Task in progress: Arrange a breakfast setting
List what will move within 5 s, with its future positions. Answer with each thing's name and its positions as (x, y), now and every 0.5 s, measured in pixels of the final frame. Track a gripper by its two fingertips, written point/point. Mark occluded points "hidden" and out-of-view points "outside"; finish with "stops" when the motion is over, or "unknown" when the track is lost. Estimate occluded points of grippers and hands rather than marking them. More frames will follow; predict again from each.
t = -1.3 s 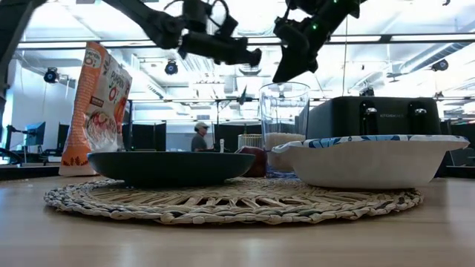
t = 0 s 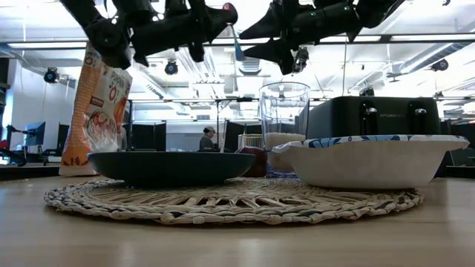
iridescent metal spoon: (234, 31) (238, 32) (242, 33) (248, 34) (262, 35) (285, 46) (332, 68) (384, 83) (416, 115) (421, 151) (420, 165)
white paper bowl with blue patterned rim: (370, 161) (370, 161) (370, 161) (370, 161) (370, 161) (370, 161) (370, 161) (370, 161) (370, 161) (366, 161) (358, 161)
robot's left gripper: (232, 14)/(232, 13) (244, 12)/(244, 12) (243, 10)/(243, 10) (244, 11)/(244, 5) (245, 28)/(246, 18) (232, 34)/(233, 26) (210, 44)/(210, 37) (189, 48)/(191, 43) stops
robot's right gripper: (241, 35)/(244, 49) (241, 34)/(242, 45) (242, 38)/(242, 38) (243, 38)/(243, 38) (258, 44)/(258, 44) (273, 48)/(273, 48) (323, 68)/(323, 68) (378, 79)/(378, 79) (447, 117)/(447, 117) (447, 170)/(447, 171) (429, 177)/(429, 177)

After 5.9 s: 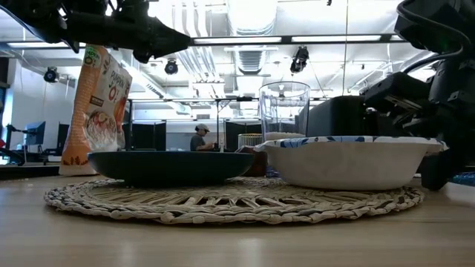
iridescent metal spoon: (419, 179) (422, 188) stops
robot's left gripper: (186, 46)/(188, 41) (186, 46)/(188, 41) (187, 41)/(189, 35) (187, 42)/(189, 34) (187, 43)/(189, 33) (187, 43)/(189, 33) (187, 43)/(189, 33) (187, 43)/(189, 33) (185, 52)/(187, 45) (187, 70)/(189, 64) (187, 76)/(189, 70)
robot's right gripper: (435, 191)/(435, 191) (440, 177)/(451, 184) (451, 139)/(458, 147) (409, 110)/(408, 116) (392, 98)/(390, 103) (384, 89)/(381, 94) (382, 98)/(378, 103) (382, 99)/(378, 104) (382, 93)/(379, 98) (384, 62)/(381, 68) (387, 52)/(383, 58)

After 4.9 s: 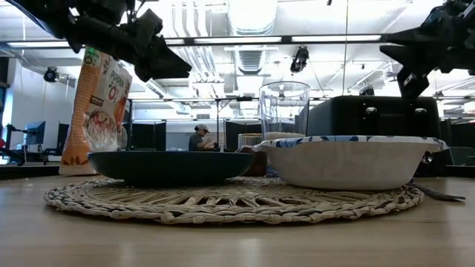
robot's left gripper: (187, 75)/(189, 69) (187, 76)/(188, 70) (187, 90)/(188, 84) (177, 111)/(176, 110) (160, 103)/(160, 103) (150, 107)/(150, 107) (138, 108)/(137, 106) (132, 98)/(131, 95) (131, 98)/(131, 94) (132, 101)/(132, 97) (132, 102)/(132, 98)

